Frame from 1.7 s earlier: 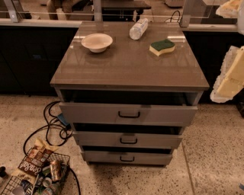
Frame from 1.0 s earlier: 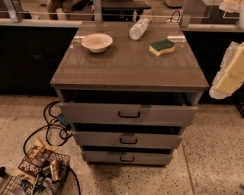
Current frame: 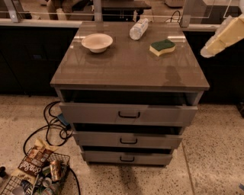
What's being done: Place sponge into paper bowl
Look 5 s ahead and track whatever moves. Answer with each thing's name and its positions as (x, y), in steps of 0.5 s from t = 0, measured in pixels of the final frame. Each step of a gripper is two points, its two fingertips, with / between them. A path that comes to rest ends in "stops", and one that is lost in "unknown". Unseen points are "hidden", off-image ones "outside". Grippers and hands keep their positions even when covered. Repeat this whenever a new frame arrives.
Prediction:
robot gripper: (205, 54)/(219, 0) (189, 48)/(204, 0) (183, 45)/(197, 0) (181, 44)/(195, 6) (173, 44)/(185, 20) (166, 45)/(174, 30) (162, 48)/(169, 35) (159, 51)/(165, 40) (157, 54)/(163, 42) (157, 53)/(162, 43) (157, 52)/(161, 43)

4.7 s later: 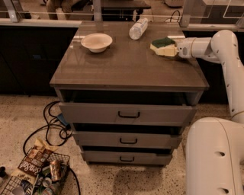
green and yellow sponge: (163, 45) (162, 45) (161, 45) (161, 45) (161, 45) (161, 45) (161, 45) (161, 45) (161, 45) (161, 45) (164, 37)
robot gripper: (157, 53)/(161, 43) (157, 52)/(161, 43) (157, 52)/(160, 42) (157, 52)/(160, 42) (157, 52)/(160, 42) (157, 52)/(160, 42) (157, 52)/(160, 42) (157, 52)/(160, 42) (157, 52)/(160, 42) (157, 52)/(160, 42) (159, 45)/(161, 35)

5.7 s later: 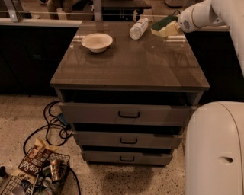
green and yellow sponge: (165, 26) (154, 25) (140, 27) (124, 30) (111, 35) (104, 37) (101, 35) (102, 31) (103, 31) (103, 34) (102, 36)
robot gripper: (160, 35)/(160, 25) (151, 34)/(150, 25) (137, 36)/(135, 27) (123, 39)/(120, 30) (110, 44)/(106, 35) (104, 45)/(99, 37) (101, 43)/(96, 35) (102, 39)/(97, 31) (102, 39)/(98, 31) (102, 43)/(98, 34) (102, 44)/(97, 35)

